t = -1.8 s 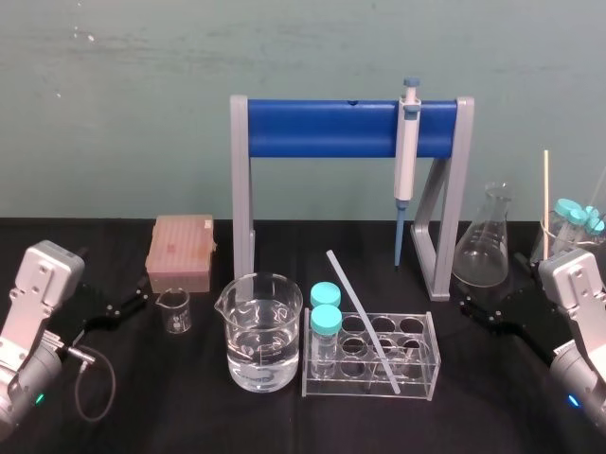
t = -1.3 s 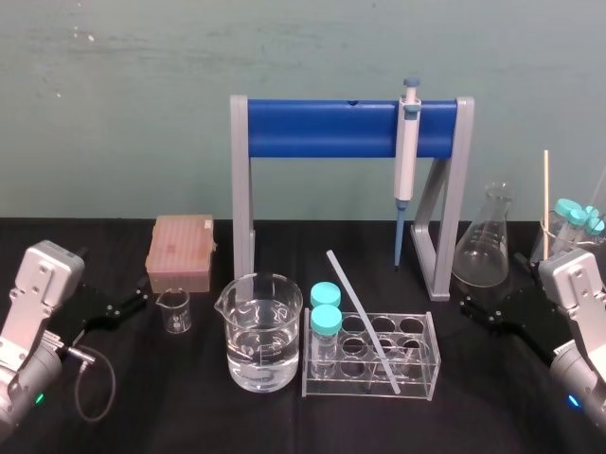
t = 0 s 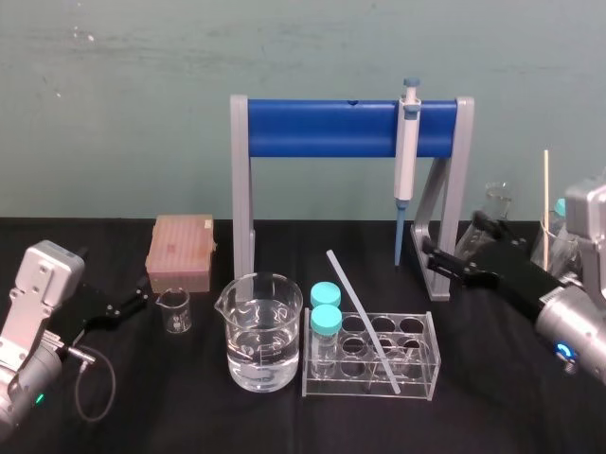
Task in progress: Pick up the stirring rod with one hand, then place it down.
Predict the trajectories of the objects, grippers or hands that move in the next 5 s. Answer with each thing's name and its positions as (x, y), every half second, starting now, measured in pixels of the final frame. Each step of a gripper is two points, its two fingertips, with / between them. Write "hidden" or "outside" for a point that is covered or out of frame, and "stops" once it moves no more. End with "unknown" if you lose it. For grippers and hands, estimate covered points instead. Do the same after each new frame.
white stirring rod: (364, 322) (364, 322) (364, 322) (364, 322) (364, 322) (364, 322) (364, 321) (366, 313) (378, 280) (401, 223) (410, 202)
robot's right gripper: (423, 238)/(470, 216) (338, 266)/(376, 241) (312, 279)/(348, 250) (302, 286)/(337, 256) (304, 284)/(336, 256) (311, 277)/(329, 262) (322, 272)/(325, 269) (323, 259)/(326, 256) (346, 245)/(350, 242) (384, 147)/(388, 144) (389, 135)/(393, 133)

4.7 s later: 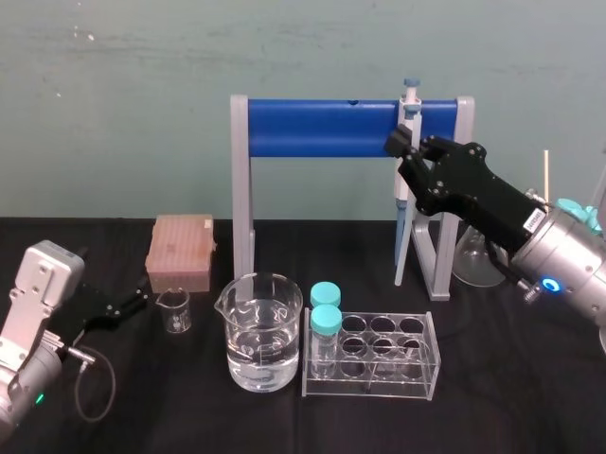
white stirring rod: (410, 201) (410, 203) (409, 206) (409, 208) (408, 211) (406, 213) (405, 214) (405, 215) (404, 214) (404, 213) (398, 242)
robot's right gripper: (389, 134)/(393, 131) (389, 137)/(393, 134) (388, 142)/(392, 139) (386, 144)/(390, 141) (385, 147)/(388, 144) (383, 148)/(387, 145) (382, 149)/(386, 146) (382, 150)/(386, 147) (382, 149)/(386, 146) (381, 149)/(385, 146) (375, 164)/(379, 161)

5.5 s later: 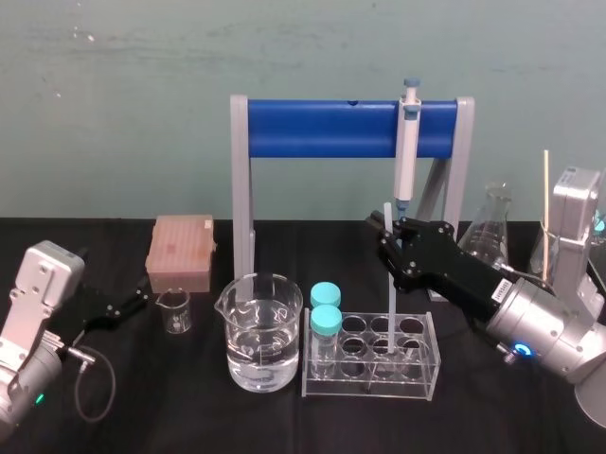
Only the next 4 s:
white stirring rod: (391, 278) (384, 293) (378, 307) (373, 314) (370, 317) (368, 319) stops
robot's right gripper: (364, 220)/(368, 217) (359, 229)/(363, 226) (350, 254)/(353, 251) (346, 263)/(349, 260) (344, 264)/(350, 259) (332, 269)/(355, 250) (384, 244)/(428, 227) (462, 274)/(512, 270) (462, 277)/(513, 273)

